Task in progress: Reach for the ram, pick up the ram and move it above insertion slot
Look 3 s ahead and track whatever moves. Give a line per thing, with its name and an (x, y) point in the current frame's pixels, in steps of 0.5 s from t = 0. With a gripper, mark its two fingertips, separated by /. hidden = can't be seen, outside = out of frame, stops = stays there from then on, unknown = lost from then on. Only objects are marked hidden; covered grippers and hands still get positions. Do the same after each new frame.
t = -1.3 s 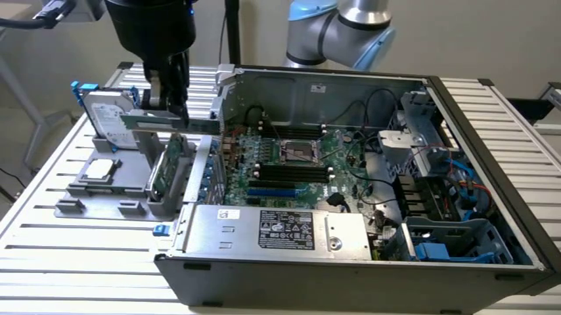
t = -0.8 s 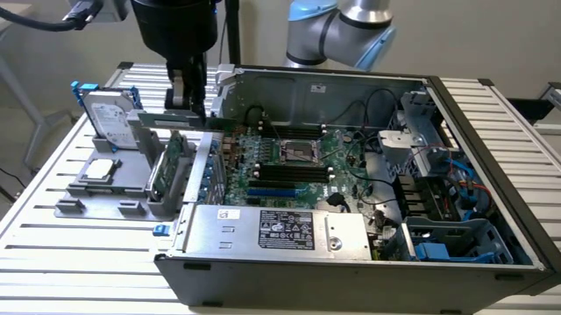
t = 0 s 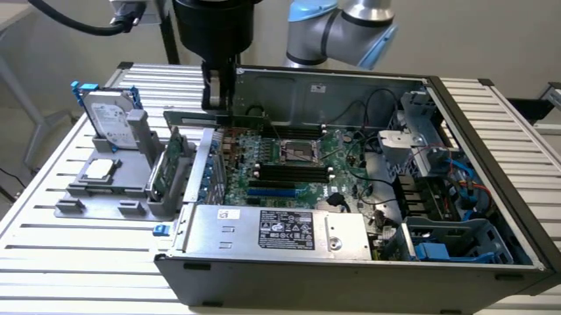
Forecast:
green RAM stick: (214, 121) (230, 120) (246, 120) (263, 118) (272, 115) (279, 113) (284, 111)
gripper: (230, 122)/(230, 123) (246, 121)/(246, 123) (263, 121)/(263, 123) (277, 120)/(278, 122) (287, 118)/(287, 119) (294, 115)/(295, 117) (299, 112)/(299, 114)

